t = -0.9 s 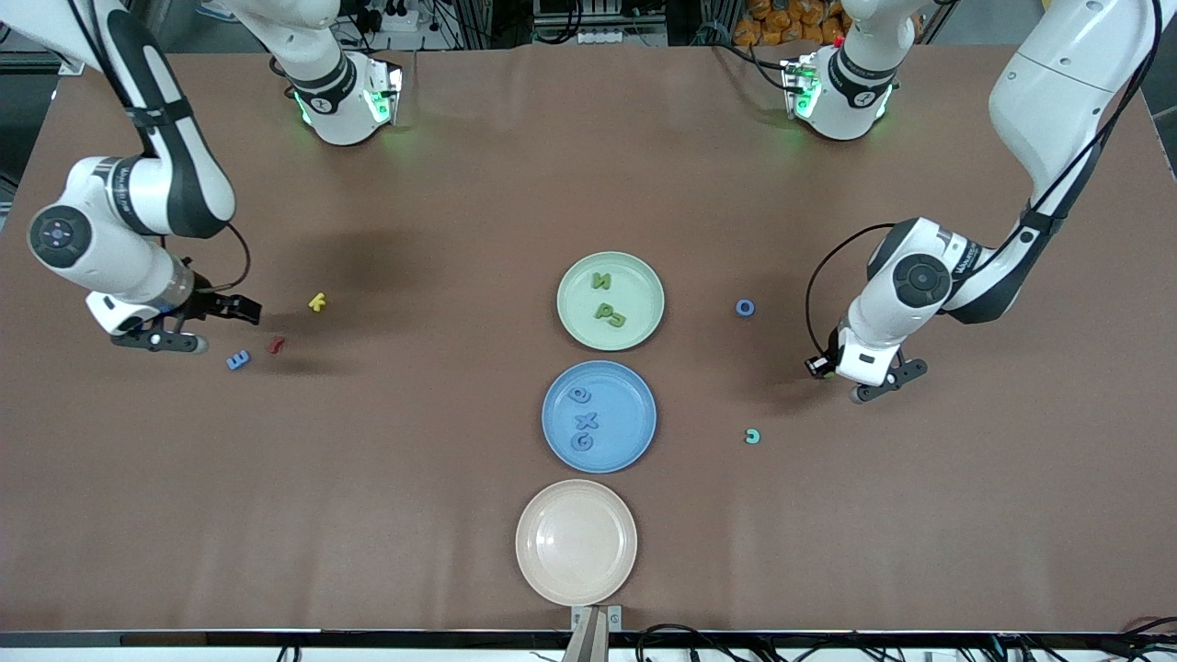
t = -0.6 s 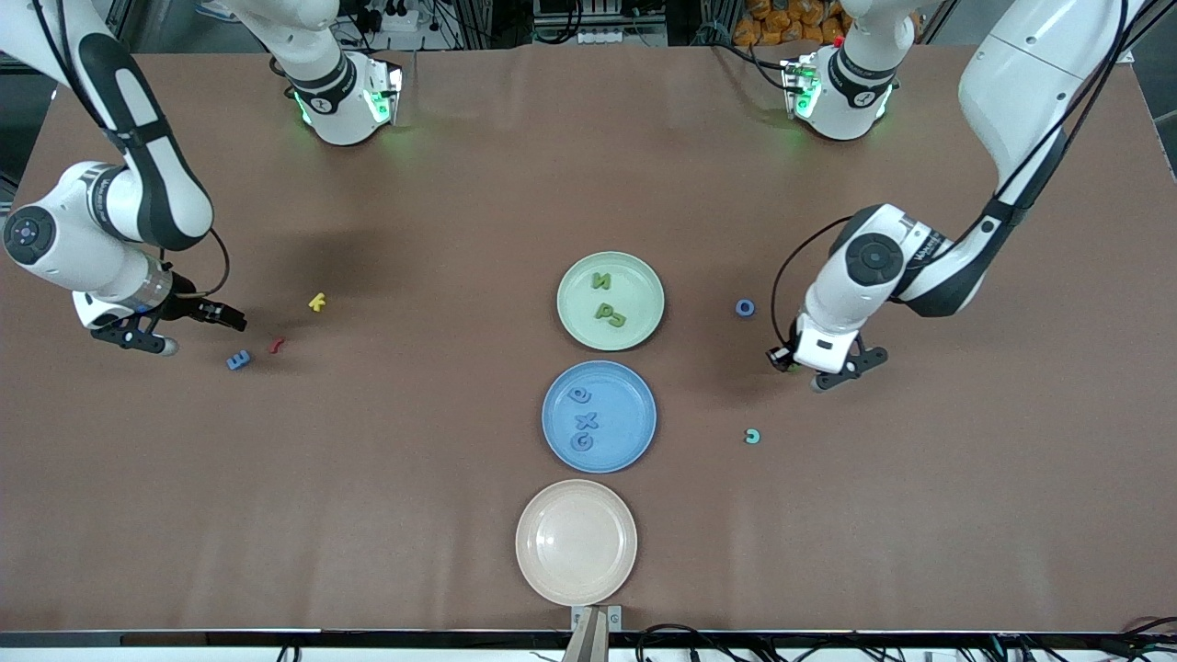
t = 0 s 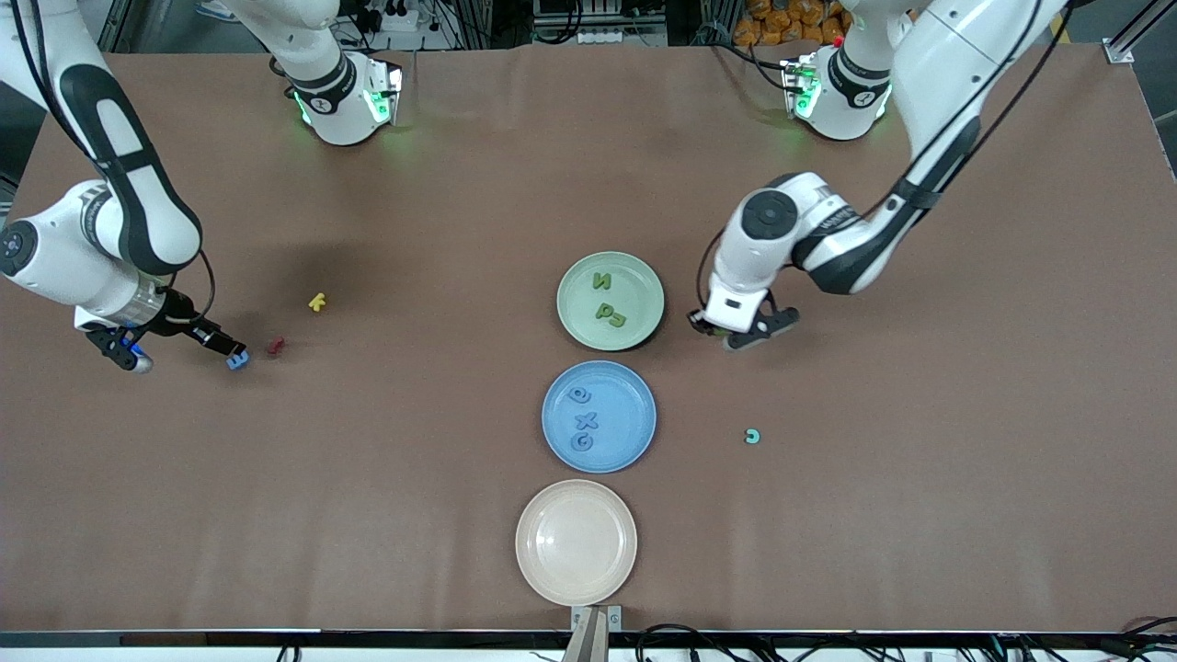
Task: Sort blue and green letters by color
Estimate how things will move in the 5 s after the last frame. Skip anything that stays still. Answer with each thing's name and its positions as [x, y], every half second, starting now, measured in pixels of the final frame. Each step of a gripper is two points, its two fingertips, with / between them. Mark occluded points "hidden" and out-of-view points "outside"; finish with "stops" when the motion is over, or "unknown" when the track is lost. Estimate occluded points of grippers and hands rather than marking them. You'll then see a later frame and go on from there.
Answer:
blue letter E: [237, 360] hidden hidden hidden [215, 362] hidden hidden [572, 399] [576, 400] [583, 403] [588, 405]
robot's left gripper: [707, 331]/[719, 325] [656, 311]/[669, 306] [627, 298]/[653, 290] [647, 331]/[693, 316] [750, 372]/[796, 347] [795, 367]/[841, 338] [793, 321]/[844, 298] [836, 309]/[890, 290] [919, 304]/[978, 280] [930, 297]/[997, 282] [934, 276]/[1010, 273]
robot's right gripper: [217, 331]/[240, 349] [217, 345]/[236, 364] [221, 351]/[237, 367] [215, 353]/[231, 366] [216, 357]/[225, 363] [250, 374]/[258, 382] [402, 391]/[411, 402] [532, 392]/[541, 403] [577, 389]/[590, 404] [529, 395]/[558, 436] [354, 333]/[397, 371]

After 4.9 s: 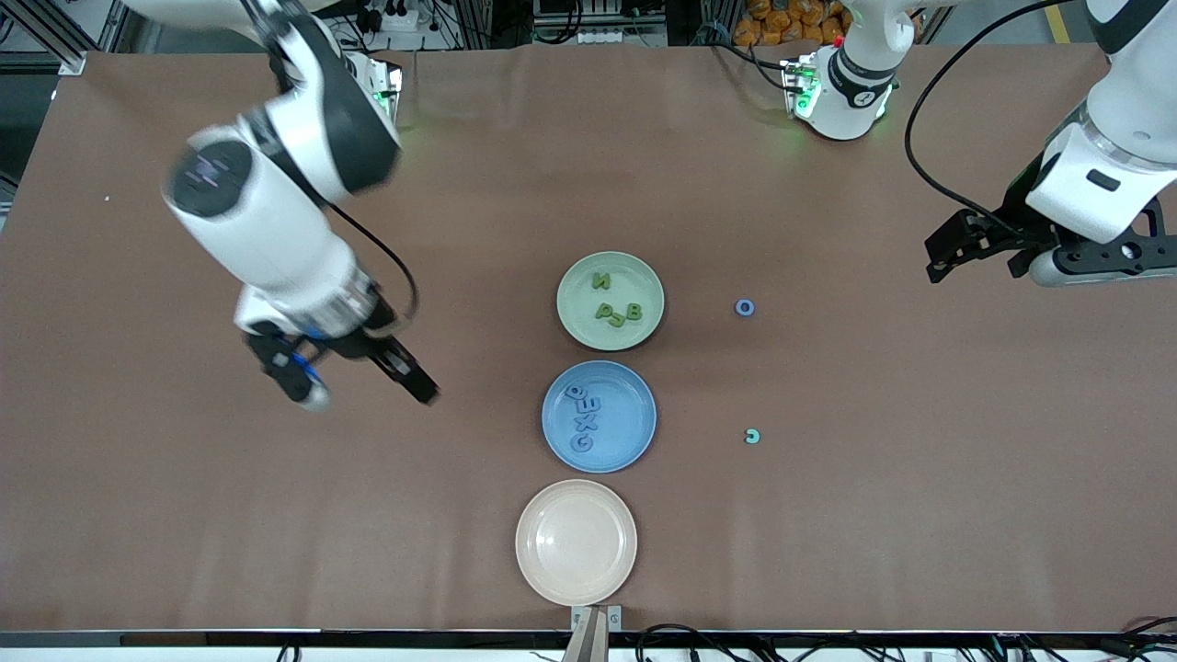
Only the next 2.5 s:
robot's left gripper: [933, 279]/[1008, 273] [948, 266]/[1024, 264] [958, 262]/[1035, 259] stops
robot's right gripper: [391, 356]/[430, 396] [202, 238]/[264, 263] [95, 231]/[168, 244] [78, 228]/[155, 233] [74, 220]/[151, 223] [75, 220]/[153, 219]

